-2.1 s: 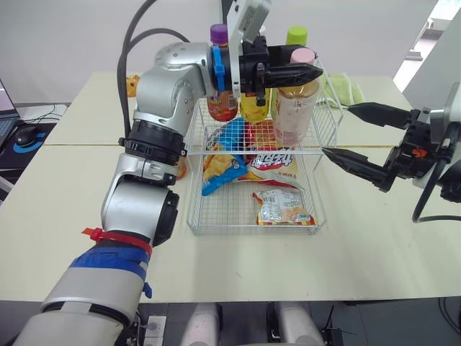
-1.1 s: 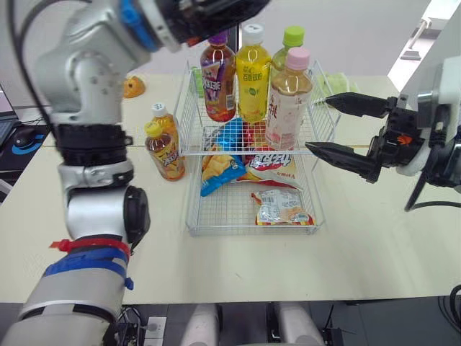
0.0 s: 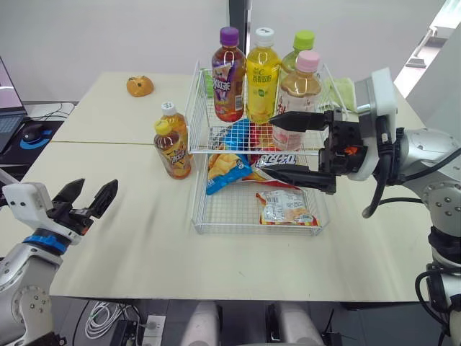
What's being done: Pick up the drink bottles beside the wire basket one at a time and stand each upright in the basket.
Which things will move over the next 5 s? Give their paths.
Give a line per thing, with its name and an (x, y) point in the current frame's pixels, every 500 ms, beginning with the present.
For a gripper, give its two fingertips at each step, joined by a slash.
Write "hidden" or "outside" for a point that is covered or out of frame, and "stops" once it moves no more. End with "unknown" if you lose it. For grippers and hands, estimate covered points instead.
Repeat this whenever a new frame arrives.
yellow-capped iced tea bottle: (172, 151) (176, 151) (171, 151) (171, 151) (171, 151) (170, 150) (157, 140) (139, 88) (185, 36) (243, 89) (251, 99)
left gripper: (117, 180)/(85, 178) (138, 151)/(103, 146) (172, 137)/(140, 126) (176, 128)/(145, 119) (175, 125)/(152, 119) (173, 123)/(156, 118) (159, 110)/(142, 102) (140, 51)/(116, 37) (181, 9)/(162, 6) (264, 55)/(251, 36) (272, 68)/(259, 48)
right gripper: (268, 120)/(261, 169) (268, 121)/(260, 170) (269, 120)/(261, 169) (270, 118)/(260, 167) (271, 117)/(260, 166) (272, 116)/(261, 165) (272, 114)/(260, 161) (276, 109)/(261, 151) (279, 109)/(262, 150) (292, 110)/(272, 151) (300, 111)/(279, 151)

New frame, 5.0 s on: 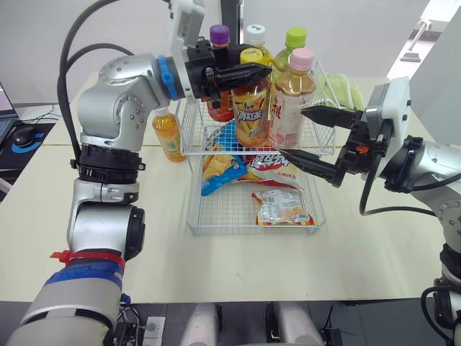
white-capped orange drink bottle: (169, 133) (168, 133) (171, 133) (174, 133) (174, 133) (174, 133) (171, 133) (168, 133) (143, 117) (133, 72) (190, 58)
left gripper: (272, 68)/(259, 48) (261, 51)/(242, 14) (166, 96)/(135, 79) (119, 122)/(83, 116) (146, 120)/(113, 112) (168, 117)/(137, 109) (168, 113)/(143, 106) (168, 108)/(149, 104) (145, 83)/(126, 75) (136, 30)/(115, 21) (199, 15)/(181, 4)
right gripper: (300, 111)/(279, 151) (297, 112)/(277, 152) (274, 118)/(261, 163) (261, 119)/(252, 168) (263, 113)/(253, 163) (266, 109)/(255, 158) (271, 107)/(259, 158) (276, 105)/(262, 157) (278, 105)/(263, 156) (276, 106)/(259, 156) (276, 109)/(259, 158)

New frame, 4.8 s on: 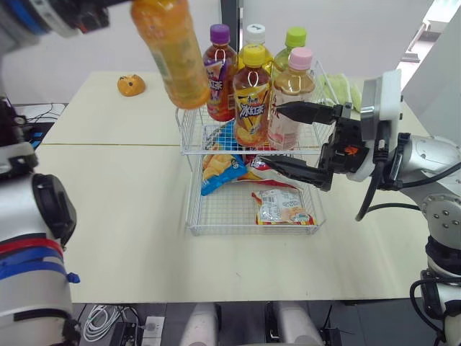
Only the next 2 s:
white-capped orange drink bottle: (170, 42) (210, 78) (213, 94) stops
left gripper: (176, 0)/(157, 0) (223, 37)/(206, 15) (226, 60)/(210, 37) (195, 62)/(176, 35) (102, 102)/(73, 85)
right gripper: (275, 109)/(259, 158) (280, 108)/(262, 156) (291, 103)/(272, 149) (310, 97)/(291, 142) (412, 54)/(387, 90)

